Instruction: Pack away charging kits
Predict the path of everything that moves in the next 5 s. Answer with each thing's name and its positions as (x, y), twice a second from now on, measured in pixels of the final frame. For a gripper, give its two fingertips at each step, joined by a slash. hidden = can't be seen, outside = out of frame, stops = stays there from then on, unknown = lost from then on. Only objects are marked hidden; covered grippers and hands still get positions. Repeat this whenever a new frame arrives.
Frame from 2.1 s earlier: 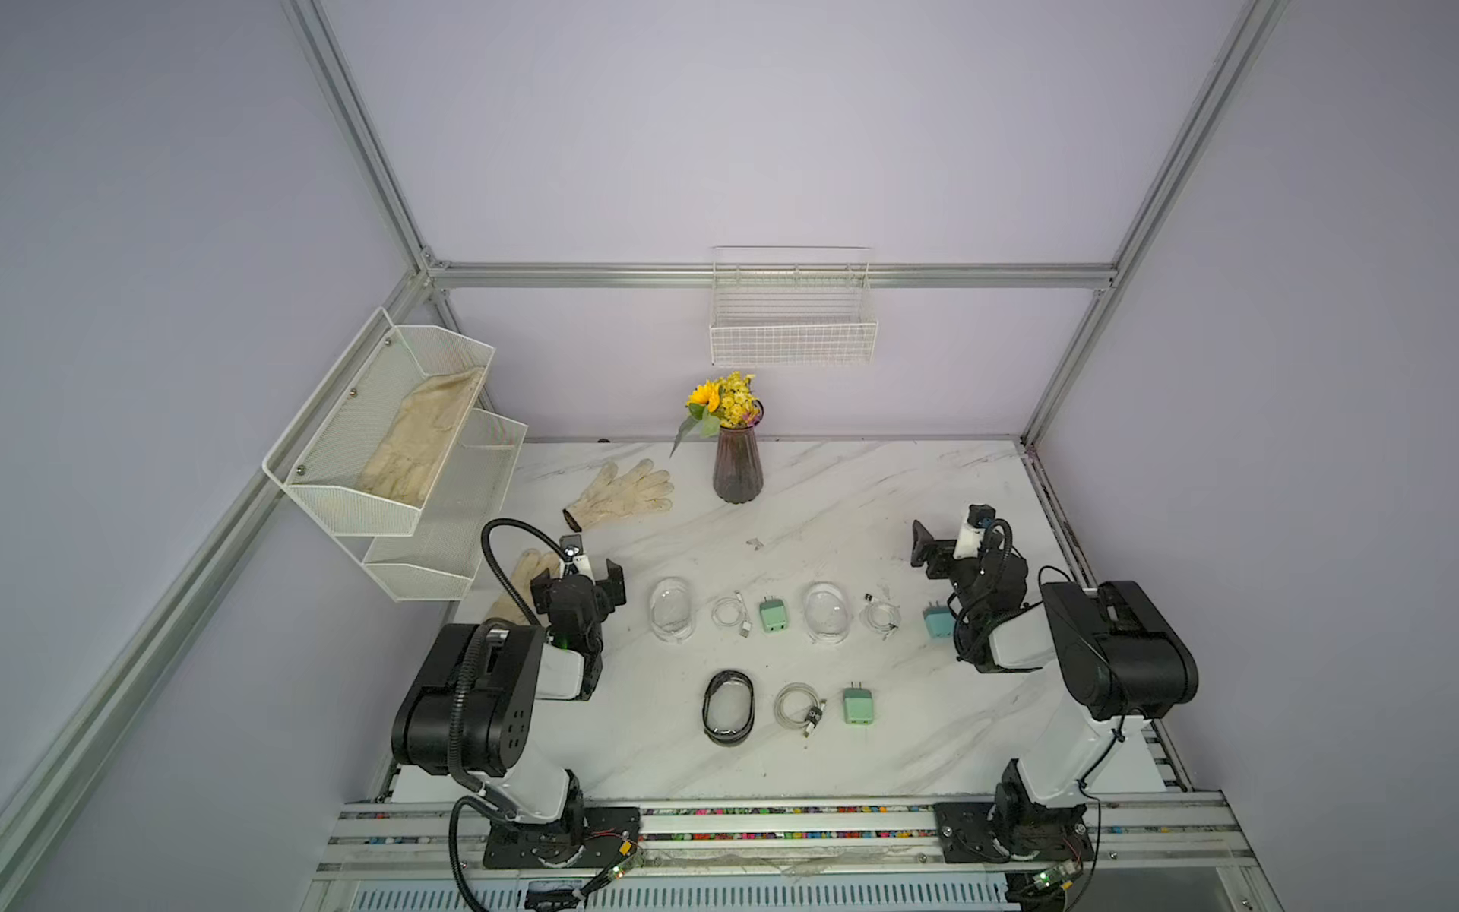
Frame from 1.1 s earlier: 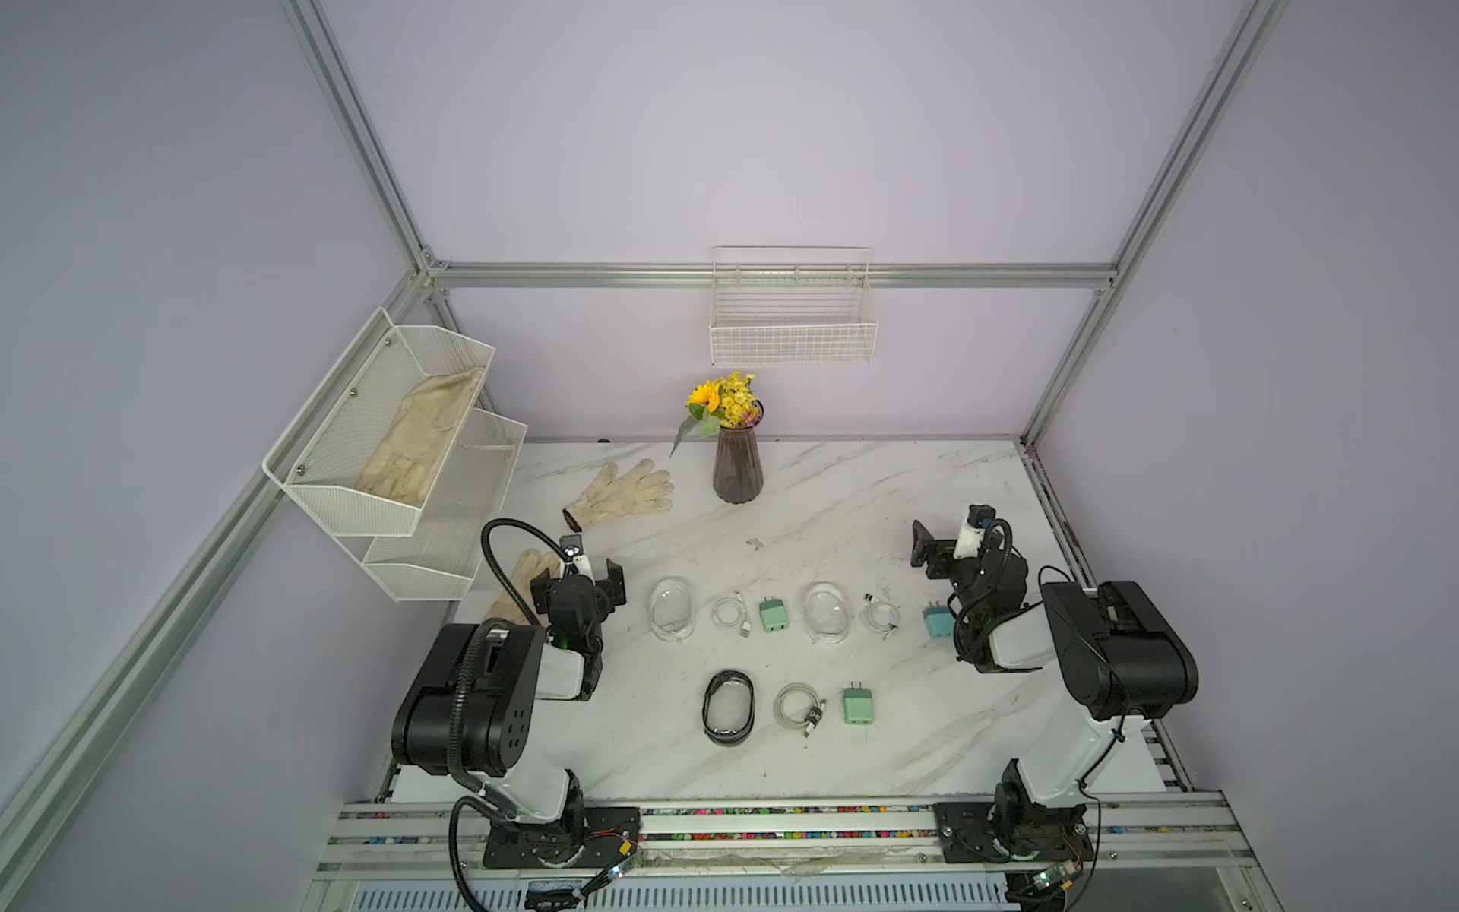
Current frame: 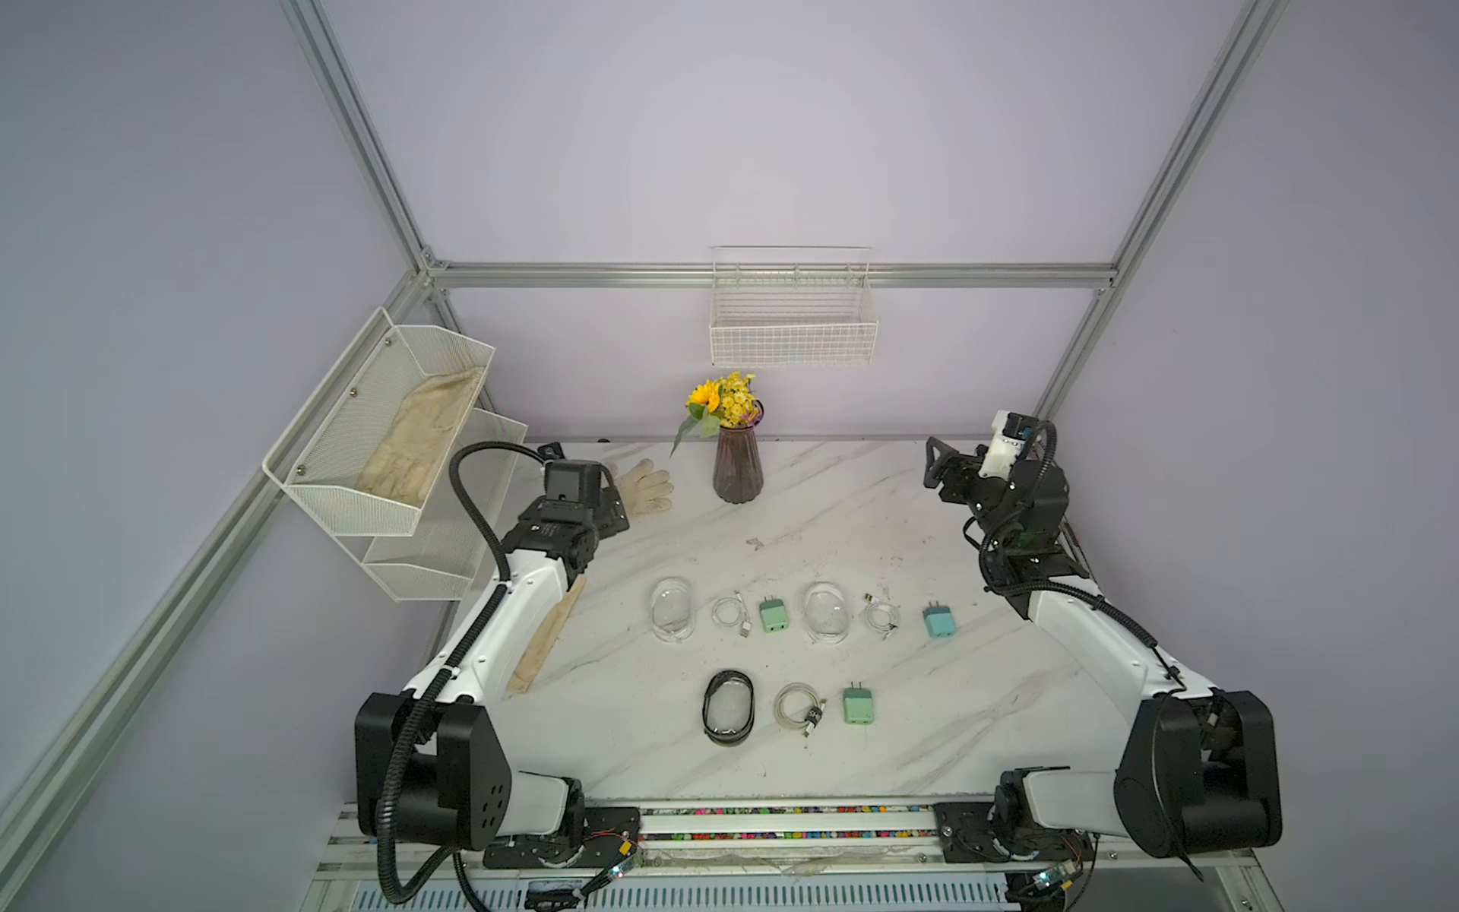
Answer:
robot's left gripper: (550, 524)/(609, 507) (683, 659)/(731, 663) (715, 700)/(753, 709) (725, 687)/(761, 696) (715, 701)/(744, 708) (730, 709)/(732, 709) (734, 708)/(734, 708) (741, 691)/(742, 691) stops
robot's right gripper: (928, 441)/(972, 448) (856, 491)/(895, 493) (848, 493)/(886, 495) (846, 493)/(883, 495) (844, 492)/(880, 493) (841, 495)/(873, 495) (782, 579)/(806, 577) (771, 685)/(798, 689) (796, 718)/(828, 727) (800, 709)/(824, 718) (802, 706)/(807, 708)

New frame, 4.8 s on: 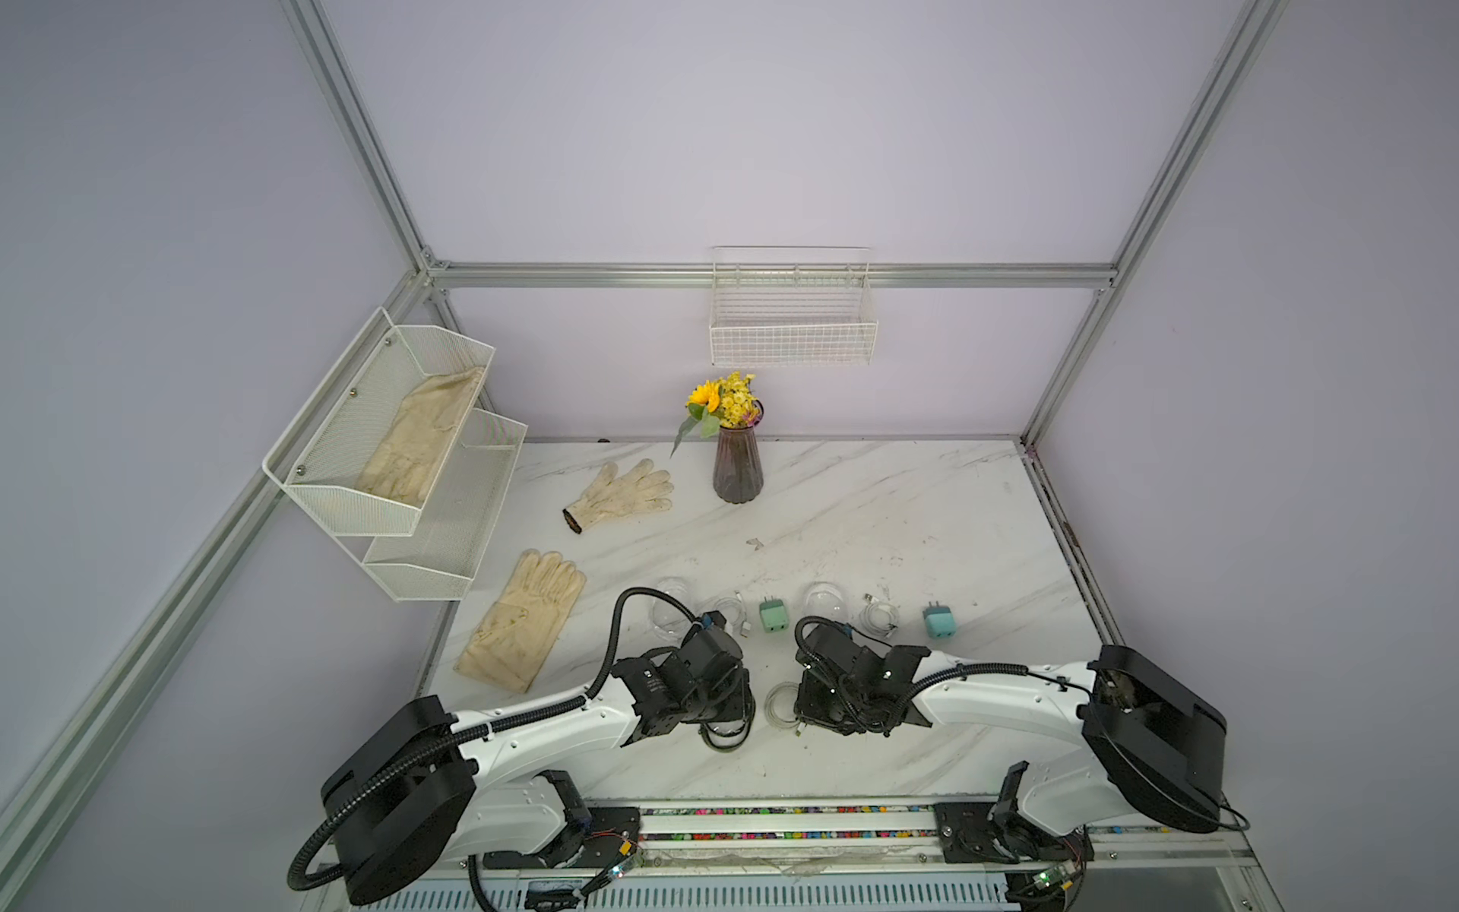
clear pouch with black zipper trim: (725, 714) (723, 716) (723, 716) (734, 708) (746, 699) (755, 692) (759, 691) (759, 691) (750, 702) stops
coiled white cable with black strap: (789, 707) (793, 700) (770, 650) (770, 673) (769, 689) (761, 692) (755, 691) stops
robot's right gripper: (797, 709)/(812, 714) (808, 696)/(812, 696) (785, 646)/(790, 647) (783, 673)/(787, 673) (791, 692)/(795, 692) (770, 679)/(774, 678) (773, 688)/(777, 688) (774, 687)/(785, 686) (784, 660)/(822, 661) (834, 698)/(874, 701) (843, 695)/(867, 696)

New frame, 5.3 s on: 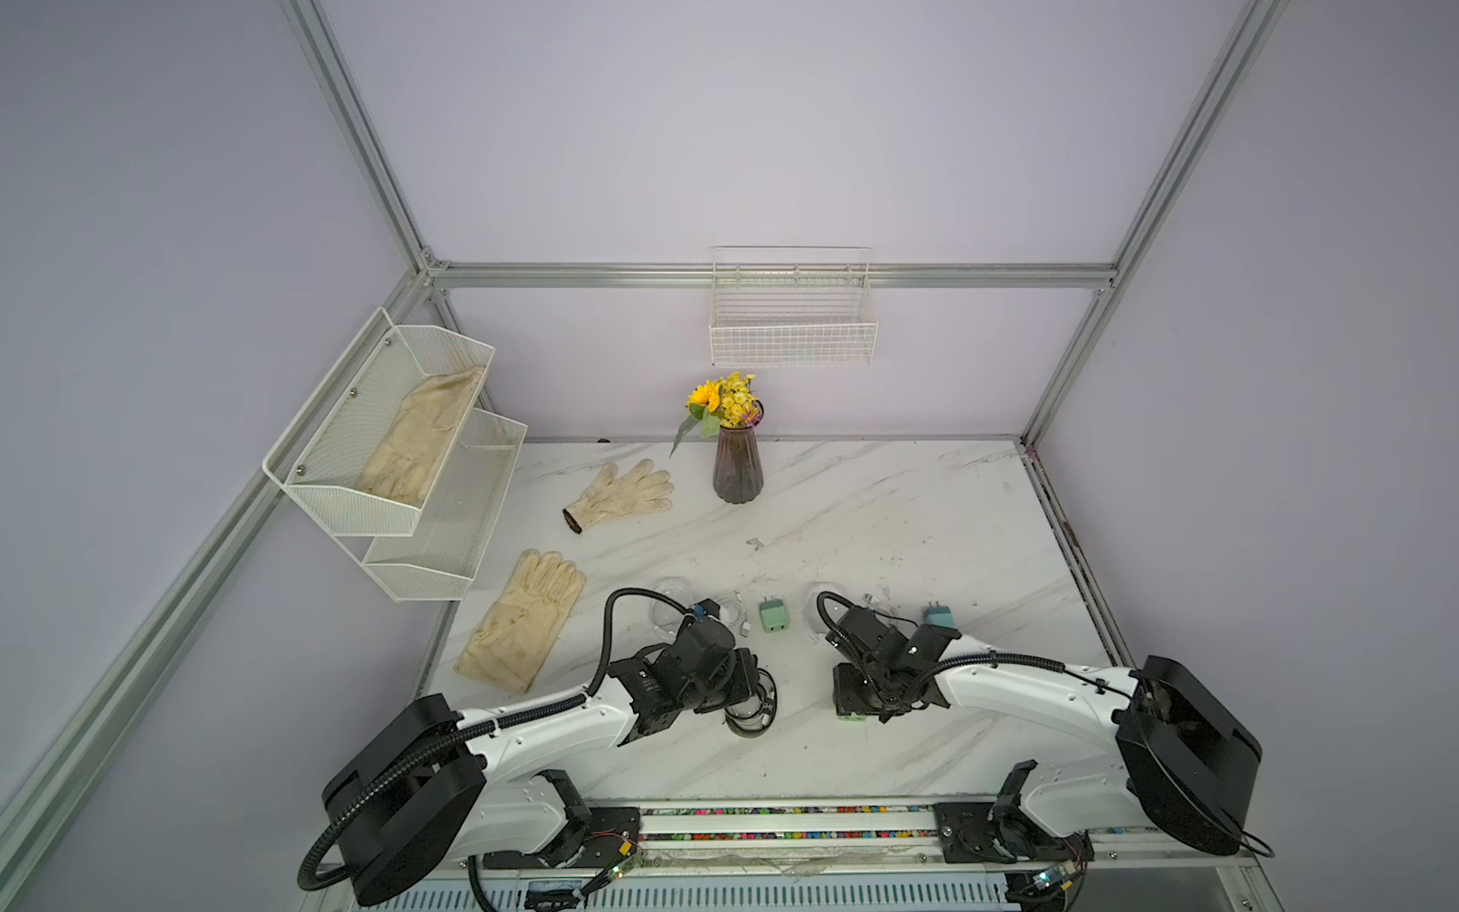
clear pouch with black zipper trim: (750, 700) (750, 700) (755, 683) (757, 670) (756, 680) (759, 685) (759, 686) (757, 690) (757, 697) (764, 700) (743, 700)
coiled white cable with black strap: (750, 700) (750, 700) (754, 683) (755, 670) (754, 680) (757, 685) (757, 686) (756, 689) (757, 694) (764, 698) (743, 695)
green wall charger: (850, 702) hidden hidden (762, 675) (766, 684) (766, 686) (766, 686) (760, 690) (752, 695) hidden (739, 705)
robot's left gripper: (756, 676)/(756, 676) (754, 675)/(755, 675) (757, 661)/(757, 660) (758, 648)/(758, 648) (753, 665)/(753, 665) (748, 667)/(749, 667) (749, 669)/(750, 669) (747, 673)/(747, 673) (765, 677)/(768, 675) (779, 690)/(795, 687) (745, 674)/(784, 667)
robot's right gripper: (837, 698)/(866, 700) (838, 697)/(861, 697) (775, 673)/(796, 675) (752, 679)/(772, 681) (747, 675)/(767, 676) (745, 676)/(765, 676) (750, 678)/(771, 678) (751, 674)/(780, 674) (779, 676)/(795, 675) (789, 666)/(806, 666) (782, 675)/(799, 677)

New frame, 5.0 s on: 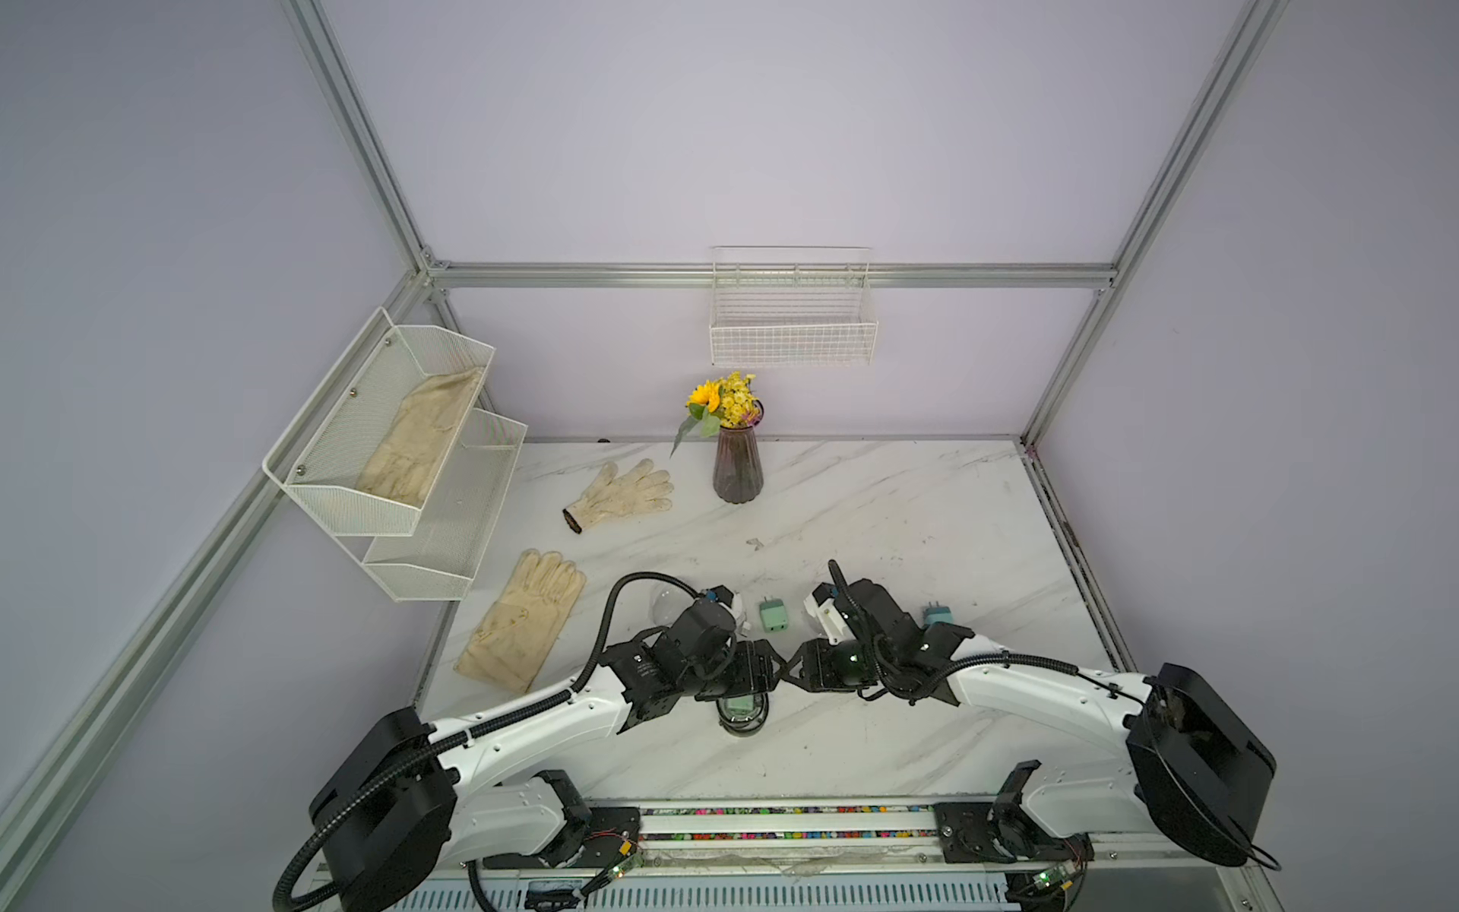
clear pouch with black zipper trim: (743, 700) (743, 699) (744, 698) (746, 698) (748, 698) (750, 698) (754, 694) (745, 689) (742, 637) (746, 589) (748, 578)
coiled white cable with black strap: (743, 695) (743, 694) (744, 693) (746, 693) (748, 693) (750, 693) (754, 689) (745, 684) (742, 634) (746, 587) (748, 576)
green wall charger: (739, 705) (739, 699) (740, 702) (744, 705) (748, 705) (750, 705) (754, 701) (745, 694) (742, 643) (745, 595) (745, 582)
robot's left gripper: (745, 674)/(784, 667) (718, 663)/(753, 653) (707, 688)/(742, 677) (712, 705)/(747, 691) (722, 705)/(754, 691) (736, 702)/(759, 689) (747, 698)/(762, 689) (742, 697)/(753, 690) (720, 648)/(731, 638) (738, 589)/(748, 578) (743, 582)/(752, 571)
robot's right gripper: (782, 675)/(799, 677) (755, 686)/(769, 687) (759, 691)/(759, 691) (766, 698)/(766, 698) (767, 698)/(767, 698) (769, 696)/(769, 696) (773, 690)/(773, 690) (773, 683)/(780, 682) (763, 638)/(774, 635) (744, 628)/(756, 624) (738, 621)/(752, 617)

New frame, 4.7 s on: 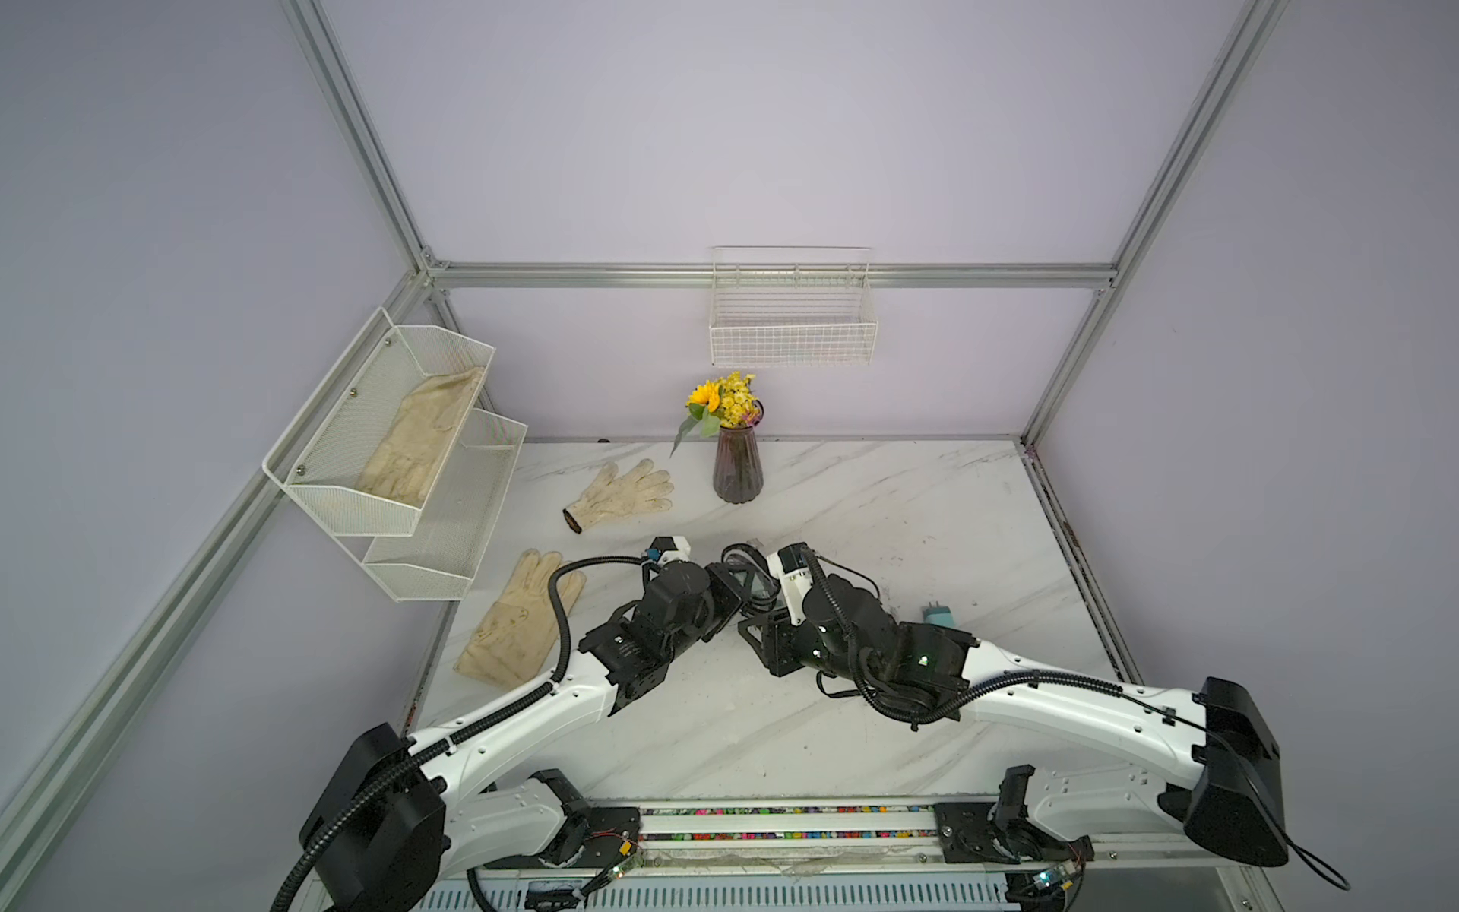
robot's left gripper: (742, 582)/(751, 571) (741, 581)/(751, 570) (743, 578)/(752, 567) (739, 576)/(748, 565) (743, 577)/(752, 566) (739, 574)/(748, 563) (749, 573)/(757, 564) (753, 578)/(760, 573) (763, 577)/(768, 574) (772, 583)/(776, 581) (776, 588)/(780, 588)
robot's right gripper: (739, 627)/(753, 622) (738, 615)/(752, 612) (740, 605)/(754, 603) (745, 600)/(745, 600) (756, 604)/(756, 604) (770, 612)/(770, 612) (781, 612)/(781, 612) (793, 607)/(793, 607) (800, 599)/(800, 599) stops

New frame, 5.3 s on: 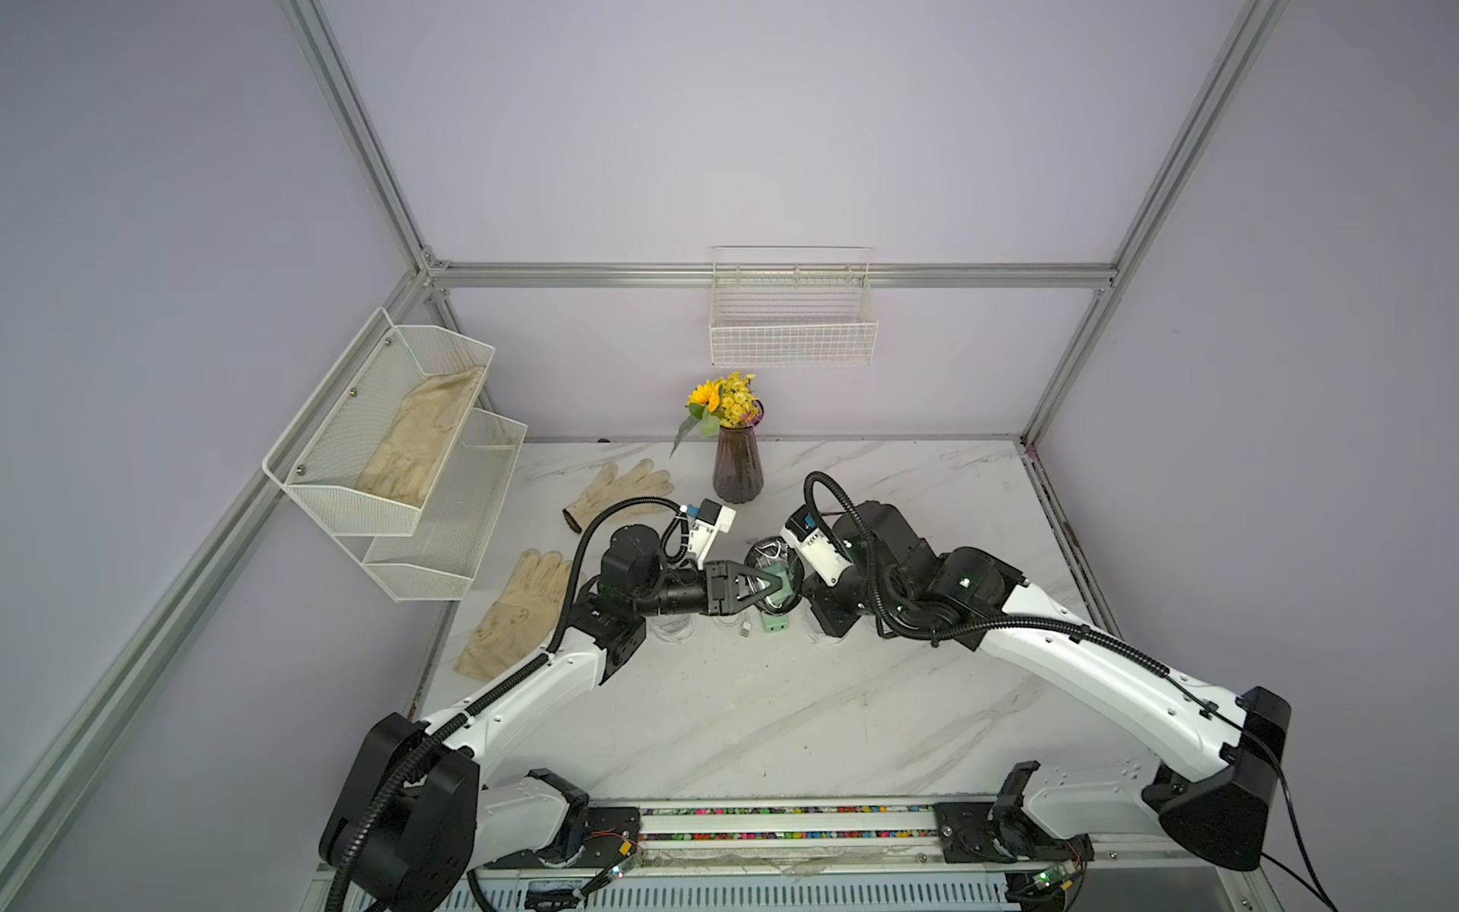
clear pouch with black zipper trim: (775, 575) (775, 578) (788, 619) (794, 632) (798, 636) (797, 631) (797, 610) (810, 580) (814, 575) (811, 575) (798, 568)
coiled white cable with black strap: (775, 570) (775, 574) (788, 615) (794, 628) (798, 632) (797, 627) (797, 606) (810, 575) (814, 571) (811, 570) (798, 563)
green wall charger: (775, 586) (773, 586) (786, 628) (792, 642) (796, 647) (794, 643) (792, 621) (803, 589) (807, 582) (804, 581) (791, 572)
robot's left gripper: (776, 590)/(781, 590) (774, 593)/(780, 594) (779, 632)/(785, 632) (794, 643)/(798, 646) (795, 646)/(798, 649) (792, 642)/(795, 645) (788, 600)/(802, 599) (806, 579)/(813, 575) (809, 574)/(813, 569) (809, 572)/(811, 569) (782, 563)/(785, 558)
robot's right gripper: (802, 587)/(802, 587) (812, 584)/(812, 584) (798, 553)/(832, 521) (795, 608)/(814, 589) (794, 632)/(798, 625) (795, 629)/(796, 626) (797, 598)/(798, 599) (817, 570)/(817, 574) (818, 565)/(818, 569) (817, 569)/(817, 573) (827, 566)/(832, 569)

